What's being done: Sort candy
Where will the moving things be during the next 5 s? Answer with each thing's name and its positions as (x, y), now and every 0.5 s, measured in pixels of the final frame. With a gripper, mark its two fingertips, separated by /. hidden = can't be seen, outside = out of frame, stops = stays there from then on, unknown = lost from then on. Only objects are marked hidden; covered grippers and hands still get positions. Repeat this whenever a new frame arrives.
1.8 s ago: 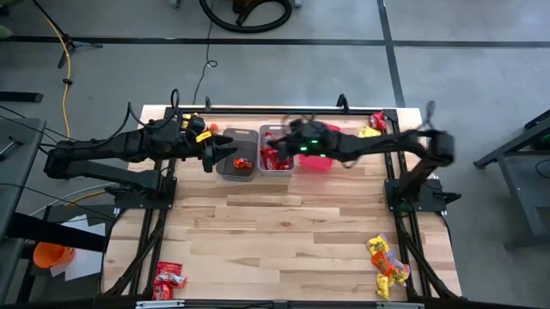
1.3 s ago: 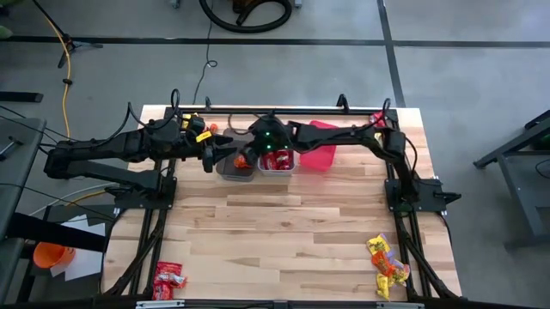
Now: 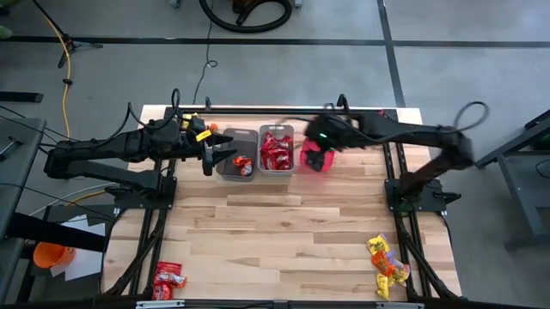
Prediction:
red and silver candy: (174, 280) (174, 280) (174, 280) hidden hidden hidden hidden (240, 163) (240, 166) stops
robot's left gripper: (233, 139)/(237, 149) (244, 171)/(246, 180) (197, 246)/(197, 259) (180, 274)/(178, 289) (178, 276)/(177, 284) (194, 269)/(194, 271) (237, 180)/(237, 181) (234, 148)/(237, 153) (235, 168)/(239, 178) (235, 170)/(239, 180) (237, 176)/(241, 185)
robot's right gripper: (304, 152)/(312, 137) (330, 172)/(339, 165) (330, 169)/(338, 161) (330, 170)/(338, 161) (330, 170)/(338, 161) (330, 169)/(338, 161) (330, 166)/(339, 158) (330, 165)/(339, 157) (329, 165)/(337, 157) (325, 173)/(330, 165) (333, 198)/(339, 191)

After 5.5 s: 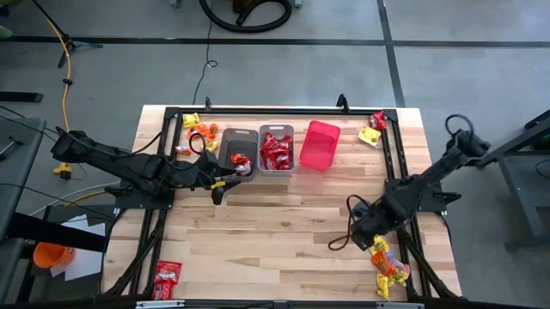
yellow candy packet: (378, 245) (379, 245) (382, 249) hidden hidden hidden hidden (315, 146) stops
robot's left gripper: (237, 172)/(241, 181) (237, 176)/(240, 185) (236, 176)/(240, 185) (237, 175)/(241, 184) (242, 170)/(245, 178) (242, 170)/(245, 178) (242, 173)/(245, 181) (242, 171)/(245, 179) (242, 164)/(246, 171) (243, 167)/(246, 173) (245, 162)/(247, 168)
robot's right gripper: (365, 240)/(377, 230) (372, 250)/(383, 239) (374, 239)/(375, 238) (331, 177)/(332, 177) (320, 132)/(320, 132) (319, 140)/(326, 136) (343, 128)/(356, 125) (360, 127)/(372, 132) (361, 138)/(373, 142) (359, 145)/(360, 145) (339, 128)/(339, 128)

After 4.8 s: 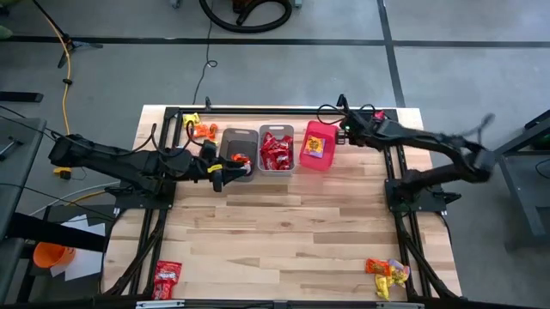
yellow candy packet: hidden (325, 132) (315, 142) stops
yellow candy packet: hidden hidden hidden hidden hidden (208, 148) (208, 148) (208, 148) hidden (216, 116) (237, 122)
robot's left gripper: (244, 165)/(247, 171) (246, 155)/(247, 162) (246, 148)/(247, 154) (246, 148)/(247, 154) (246, 147)/(248, 154) (201, 116)/(211, 120) (201, 137)/(211, 137) (200, 147)/(210, 147) (203, 150)/(210, 151) (206, 133)/(206, 133) (232, 123)/(232, 123)
robot's right gripper: (353, 137)/(353, 137) (322, 139)/(322, 139) (311, 147)/(311, 147) (311, 147)/(317, 145) (301, 129)/(306, 125) (309, 123)/(312, 120) (309, 123)/(312, 121) stops

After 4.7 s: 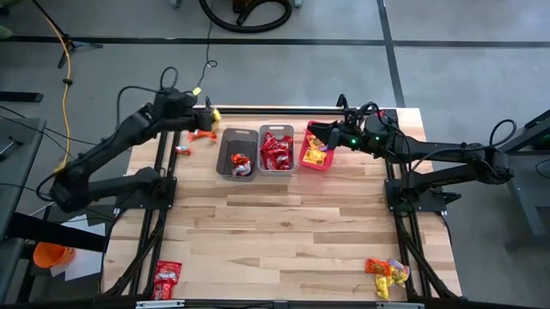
yellow candy packet: (216, 116) (250, 126) (285, 136) (315, 137) (323, 148) (322, 157) stops
yellow candy packet: (382, 287) (382, 287) (382, 287) (382, 287) (382, 287) (382, 287) (382, 287) (382, 287) (382, 287) (382, 287) (376, 275)
robot's left gripper: (214, 121)/(214, 121) (246, 141)/(246, 141) (279, 147)/(279, 147) (319, 136)/(319, 136) (322, 131)/(327, 135) (311, 128)/(315, 135) (263, 138)/(265, 147) (238, 139)/(239, 146) (238, 140)/(240, 147) stops
robot's right gripper: (308, 127)/(311, 125) (307, 130)/(309, 126) (312, 126)/(312, 122) (336, 115)/(334, 109) (335, 117)/(333, 110) (333, 118)/(333, 111) (330, 128)/(329, 121) (325, 155)/(324, 151) (352, 259)/(360, 255) (380, 290)/(395, 285) (379, 288)/(391, 283)

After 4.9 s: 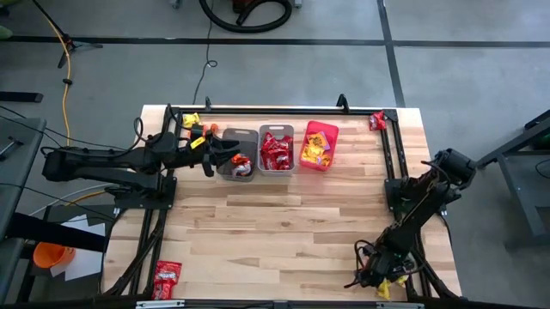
yellow candy packet: (382, 287) (352, 230) (322, 173) (312, 147) (316, 141) (319, 139) stops
robot's left gripper: (239, 143)/(240, 150) (239, 143)/(240, 150) (239, 142)/(240, 149) (239, 142)/(240, 149) (239, 143)/(240, 150) (239, 144)/(241, 150) (239, 144)/(241, 150) (240, 149)/(241, 155) (240, 151)/(241, 157) stops
robot's right gripper: (377, 287)/(391, 282) (385, 290)/(386, 289) (311, 203)/(312, 203) (312, 135)/(312, 135) (313, 137)/(313, 136) (322, 134)/(328, 131) (307, 123)/(313, 118) (311, 144)/(314, 135) (314, 151)/(320, 148) (360, 256)/(369, 250) (396, 272)/(404, 260)

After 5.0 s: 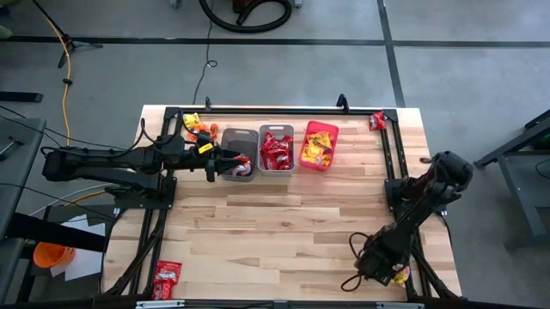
yellow candy packet: (398, 272) (400, 270) (372, 251) (325, 211) (278, 165) (278, 165) (303, 133) (314, 145) stops
robot's left gripper: (240, 155)/(241, 161) (240, 154)/(241, 160) (240, 154)/(241, 160) (240, 153)/(241, 158) (240, 148)/(241, 154) (240, 148)/(241, 154) (240, 148)/(241, 155) (240, 146)/(240, 152) (240, 149)/(240, 156) (241, 150)/(240, 158) (234, 123)/(240, 125)
robot's right gripper: (396, 272)/(404, 260) (397, 270)/(400, 261) (390, 249)/(391, 249) (309, 209)/(309, 209) (283, 162)/(283, 162) (283, 163)/(283, 163) (304, 133)/(304, 133) (316, 133)/(322, 130) (313, 145)/(322, 140) (304, 133)/(313, 131) (322, 103)/(331, 101)

